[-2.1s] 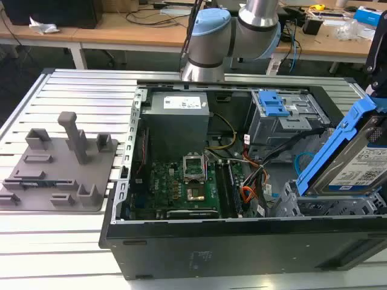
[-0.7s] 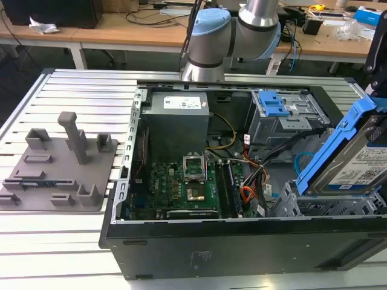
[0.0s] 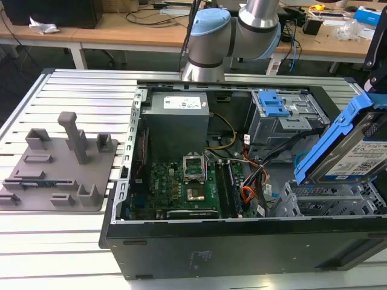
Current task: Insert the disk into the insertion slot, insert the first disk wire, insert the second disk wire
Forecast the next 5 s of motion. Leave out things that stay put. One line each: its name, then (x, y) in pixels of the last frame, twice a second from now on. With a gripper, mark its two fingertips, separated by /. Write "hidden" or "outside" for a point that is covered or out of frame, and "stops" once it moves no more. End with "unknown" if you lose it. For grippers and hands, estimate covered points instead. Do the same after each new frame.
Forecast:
gripper: (360, 114)/(372, 132) (361, 115)/(373, 133) (363, 116)/(375, 134) (363, 116)/(375, 134) (362, 115)/(374, 133) (359, 113)/(371, 130) (360, 112)/(372, 129) (360, 112)/(372, 129) (358, 113)/(369, 129) (357, 113)/(368, 130) (353, 119)/(364, 135)

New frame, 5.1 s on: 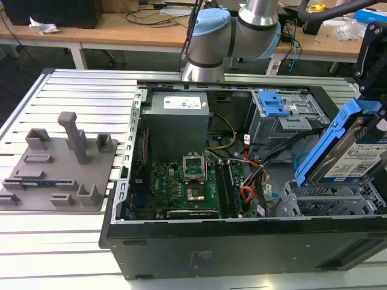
hard drive in blue caddy: (352, 146) (351, 148) (349, 150) (347, 152) (346, 154) (344, 156) (341, 160) (337, 164) (333, 169) (330, 175) (317, 197)
gripper: (353, 119)/(364, 135) (351, 121)/(362, 137) (350, 123)/(360, 139) (349, 125)/(359, 141) (348, 126)/(358, 142) (345, 130)/(355, 146) (343, 133)/(353, 149) (340, 137)/(349, 153) (334, 146)/(343, 161) (330, 151)/(338, 166) (328, 145)/(342, 172)

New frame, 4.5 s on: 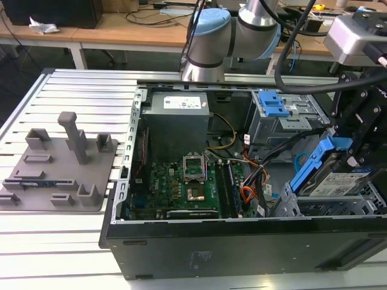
hard drive in blue caddy: (330, 175) (317, 197) (308, 211) stops
gripper: (330, 151)/(338, 166) (328, 145)/(342, 172) (327, 143)/(343, 174) (327, 143)/(343, 174) (327, 143)/(343, 174) (327, 144)/(343, 174) (331, 148)/(350, 178) (325, 143)/(340, 168) (319, 134)/(333, 156) (317, 132)/(327, 145) (325, 138)/(334, 148)

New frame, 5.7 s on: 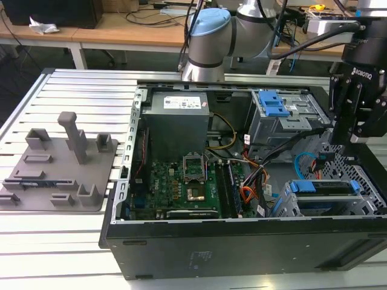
gripper: (335, 143)/(346, 153) (333, 142)/(343, 153) (334, 139)/(344, 149) (332, 140)/(341, 150) (329, 144)/(337, 154) (327, 144)/(336, 154) (323, 144)/(331, 153) (322, 145)/(331, 153) (322, 146)/(330, 154) stops

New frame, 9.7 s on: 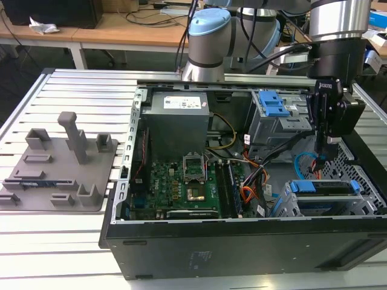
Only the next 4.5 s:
gripper: (322, 150)/(328, 155) (322, 151)/(328, 156) (322, 152)/(328, 156) (324, 153)/(326, 155) (325, 153)/(326, 155) (323, 154)/(325, 155) (330, 154)/(332, 155) stops

